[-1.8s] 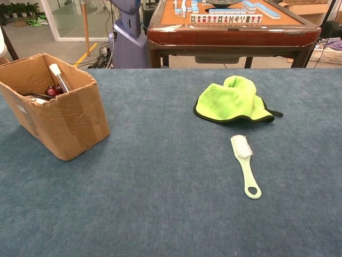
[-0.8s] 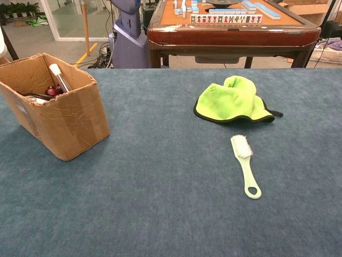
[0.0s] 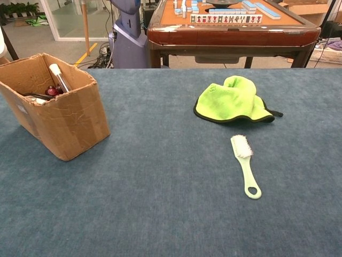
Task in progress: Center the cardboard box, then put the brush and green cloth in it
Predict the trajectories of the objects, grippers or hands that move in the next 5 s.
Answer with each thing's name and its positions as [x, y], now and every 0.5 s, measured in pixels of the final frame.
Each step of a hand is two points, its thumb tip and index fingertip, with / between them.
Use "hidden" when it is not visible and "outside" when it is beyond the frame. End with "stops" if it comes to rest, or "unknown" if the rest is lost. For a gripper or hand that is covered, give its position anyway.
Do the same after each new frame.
cardboard box: [54, 105] [55, 105] [56, 103] [56, 104] [55, 104] [55, 104] [55, 104] [56, 105] [63, 107] [78, 109] [105, 113]
robot's left hand: outside outside outside outside outside outside outside outside outside outside [25, 108]

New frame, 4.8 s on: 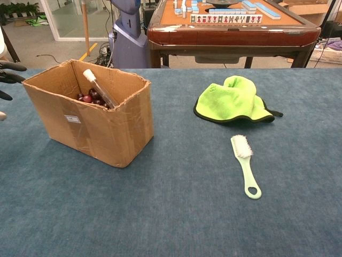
cardboard box: [92, 111] [123, 115] [136, 117] [144, 118] [157, 118] [165, 118] stops
left robot hand: [5, 117]/[26, 69] [25, 131]/[55, 77] [29, 141]/[63, 83] [33, 151]/[73, 88] [45, 158]/[89, 93] [54, 162]/[98, 95] outside outside outside outside outside
right robot hand: outside outside outside outside outside outside outside [341, 88]/[339, 90] [316, 105]/[286, 109] [279, 123]/[255, 126] [261, 134]/[240, 138]

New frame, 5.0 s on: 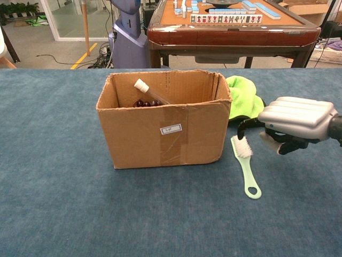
pale green brush: [246, 165] [246, 165] [246, 166] [252, 167] [265, 169] [273, 171] [277, 172] stops
right robot hand: [261, 134]/[240, 138] [251, 139]/[230, 142] [247, 142]/[226, 146] [264, 144]/[243, 147] [285, 144]/[264, 148] [296, 139]/[277, 143] [294, 156]/[273, 145] [286, 174]/[265, 156] [281, 176]/[266, 165] [279, 179]/[267, 171] [281, 180]/[269, 173]

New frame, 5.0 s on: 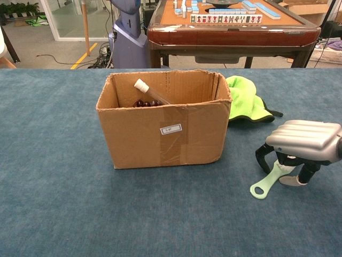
pale green brush: [277, 172] [277, 174] [278, 172] [279, 156] [273, 125] [257, 72] [208, 52] [179, 92] [171, 119] stops
right robot hand: [281, 180]/[269, 173] [280, 180]/[270, 174] [281, 178]/[271, 171] [282, 163]/[271, 154] [275, 133]/[265, 123] [257, 81]/[248, 68] [209, 61]/[202, 48] [183, 75]/[166, 47] [192, 68]/[170, 31] [257, 48]/[238, 15] [283, 75]/[254, 32]

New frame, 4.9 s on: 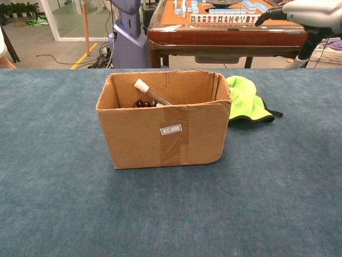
green cloth: [234, 101] [234, 101] [234, 101] [232, 100] [230, 56] [206, 21] [196, 28] [193, 66] [192, 74] stops
right robot hand: [286, 69]/[256, 25] [269, 99]/[243, 59] [252, 110]/[230, 72] [244, 99]/[234, 79] [244, 52]/[238, 28] [228, 15]/[219, 8] [220, 19]/[208, 2] [211, 61]/[190, 14] [253, 48]/[237, 4] outside outside

